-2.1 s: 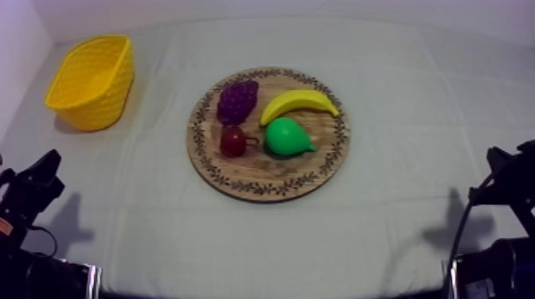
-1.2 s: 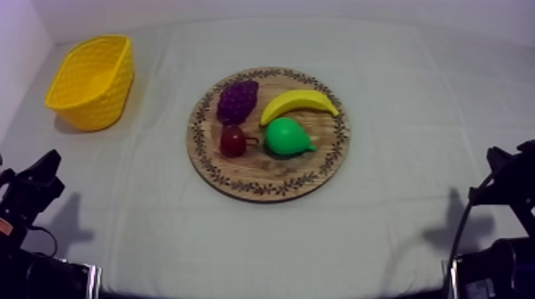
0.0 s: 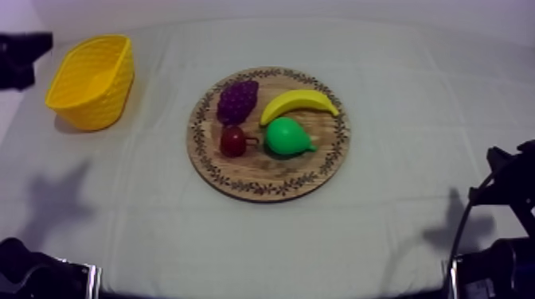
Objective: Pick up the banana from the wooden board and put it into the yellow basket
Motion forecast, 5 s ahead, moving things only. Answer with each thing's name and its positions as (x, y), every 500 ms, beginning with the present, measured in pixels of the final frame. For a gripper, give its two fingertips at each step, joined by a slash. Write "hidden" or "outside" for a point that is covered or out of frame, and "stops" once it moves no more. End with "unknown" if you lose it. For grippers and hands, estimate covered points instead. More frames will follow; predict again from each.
yellow banana: (298, 103) (298, 103) (298, 103) (298, 103) (298, 103) (298, 103) (298, 103) (298, 103) (300, 105) (302, 108) (297, 83)
robot's left gripper: (49, 46)/(49, 46) outside outside (268, 43)/(268, 43) (273, 47)/(288, 75) (276, 44)/(300, 93) (278, 54)/(299, 99) (283, 66)/(301, 109) (286, 84)/(300, 118) (292, 100)/(299, 118) (289, 84)/(296, 98)

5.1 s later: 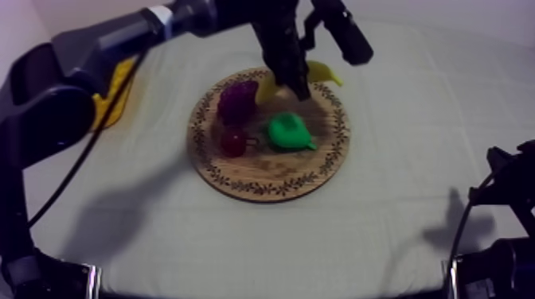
yellow banana: (296, 76) (191, 17) (89, 10) (71, 39) (87, 77) (93, 83) stops
robot's left gripper: (285, 72)/(293, 86) outside outside (52, 22)/(66, 23) (46, 33)/(70, 35) (36, 30)/(64, 30) (29, 24)/(50, 20) (34, 31)/(36, 30) (22, 112)/(22, 112) (50, 160)/(50, 160) (48, 160)/(48, 160)

